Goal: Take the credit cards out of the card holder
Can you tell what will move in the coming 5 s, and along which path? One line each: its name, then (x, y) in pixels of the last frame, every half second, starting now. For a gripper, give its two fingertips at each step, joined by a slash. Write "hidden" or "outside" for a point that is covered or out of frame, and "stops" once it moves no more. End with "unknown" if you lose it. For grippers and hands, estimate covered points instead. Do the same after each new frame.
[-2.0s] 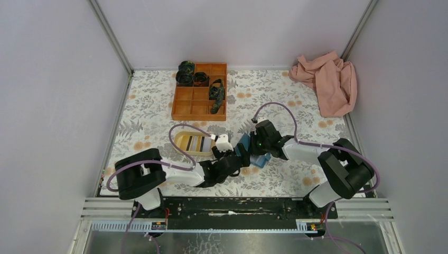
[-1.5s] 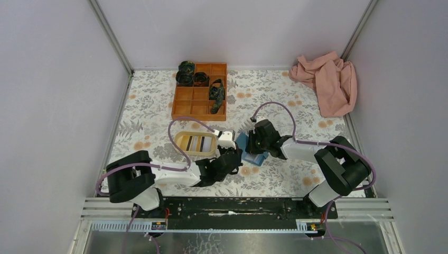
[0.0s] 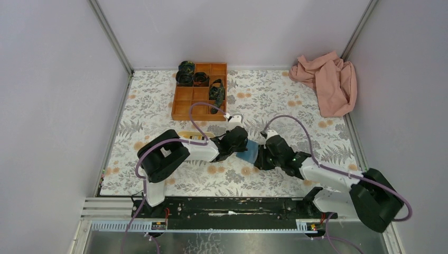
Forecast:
robot's left gripper: (245, 144)/(245, 144) (240, 145)/(240, 145) (231, 145)/(231, 145) (232, 144)/(232, 144) (234, 143)/(234, 143) (235, 144)/(235, 144) (232, 144)/(233, 144) (220, 142)/(224, 141) (227, 145)/(227, 145) (229, 146)/(229, 146) (231, 147)/(231, 147)
robot's right gripper: (255, 164)/(257, 164) (265, 168)/(268, 168) (263, 163)/(268, 162) (254, 157)/(263, 156) (250, 155)/(260, 154) (245, 152)/(254, 151) (238, 147)/(247, 147) (235, 147)/(244, 146) (249, 151)/(259, 151) stops

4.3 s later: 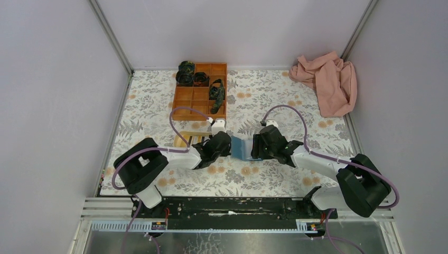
robot's left gripper: (228, 146)/(228, 146) (230, 146)/(230, 146) (231, 147)/(231, 147) (232, 147)/(232, 147) (232, 146)/(233, 146) (219, 143)/(234, 142) (227, 141)/(234, 141) (234, 146)/(234, 146) stops
robot's right gripper: (252, 153)/(262, 153) (250, 154)/(260, 153) (251, 154)/(261, 153) (250, 154)/(260, 154) (249, 154)/(258, 153) (249, 154)/(259, 153) (249, 154)/(258, 153) (249, 154)/(259, 153) (249, 151)/(259, 151) (248, 153)/(258, 152) (244, 152)/(253, 152)

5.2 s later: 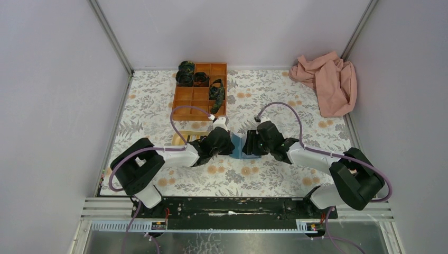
robot's left gripper: (234, 147)/(234, 147) (234, 148)/(234, 148) (230, 149)/(235, 149) (219, 145)/(233, 144) (228, 146)/(240, 147) (234, 148)/(244, 149) (237, 149)/(245, 149) (243, 148)/(243, 148) (244, 148)/(244, 148) (250, 144)/(250, 144) (260, 149)/(263, 150)
robot's right gripper: (243, 150)/(252, 150) (237, 147)/(245, 147) (232, 145)/(240, 145) (236, 147)/(244, 147) (237, 148)/(244, 148) (240, 149)/(248, 149) (242, 149)/(249, 149) (243, 149)/(250, 149) (249, 144)/(258, 145) (262, 144)/(270, 145) (270, 139)/(279, 141)

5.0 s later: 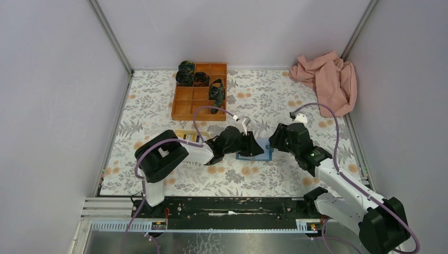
robot's left gripper: (260, 150)/(264, 150) (248, 138)/(256, 140) (241, 145)/(241, 145) (244, 146)/(244, 146) (245, 146)/(245, 146) stops
robot's right gripper: (270, 139)/(279, 141) (269, 140)/(269, 140) (256, 143)/(256, 143) (251, 146)/(257, 147) (253, 145)/(259, 146) (253, 148)/(259, 149) (252, 149)/(258, 150) (252, 150)/(258, 151) (252, 150)/(257, 151) (253, 149)/(258, 150) (251, 137)/(256, 138)

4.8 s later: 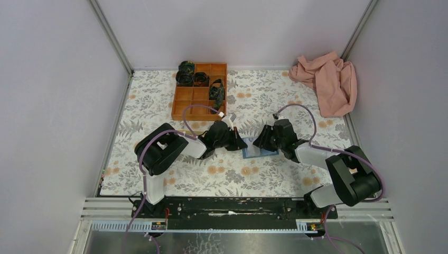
robot's right gripper: (253, 143)/(258, 144) (250, 136)/(255, 138) (252, 140)/(257, 142) (251, 141)/(256, 142) (251, 147)/(256, 148) (247, 149)/(252, 149) (247, 150)/(253, 151) (250, 151)/(256, 152) (252, 151)/(258, 152) (258, 150)/(263, 151) (263, 148)/(264, 148)

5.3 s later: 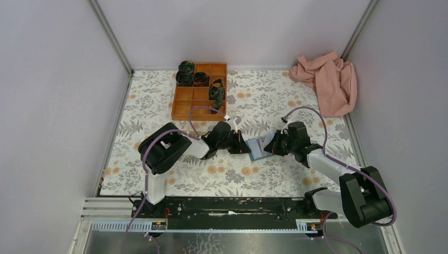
pale credit card: (264, 145) (265, 144) (265, 144) (265, 143) (268, 133) (267, 132) (263, 135) (260, 138) (257, 141) (254, 145) (253, 146)
robot's left gripper: (250, 150)/(250, 150) (246, 148)/(257, 148) (248, 144)/(254, 148) (255, 149)/(255, 154) (258, 141)/(265, 148) (242, 129)/(256, 140) (248, 140)/(255, 150) (253, 146)/(257, 155) (252, 146)/(255, 151) (252, 146)/(252, 147) (252, 147)/(252, 147)
robot's right gripper: (265, 149)/(265, 149) (269, 142)/(269, 142) (266, 147)/(266, 147) (263, 147)/(263, 147) (267, 136)/(267, 136) (269, 137)/(269, 137) (262, 143)/(262, 143) (260, 143)/(260, 143) (257, 146)/(257, 146) (254, 150)/(254, 150) (253, 150)/(253, 150)

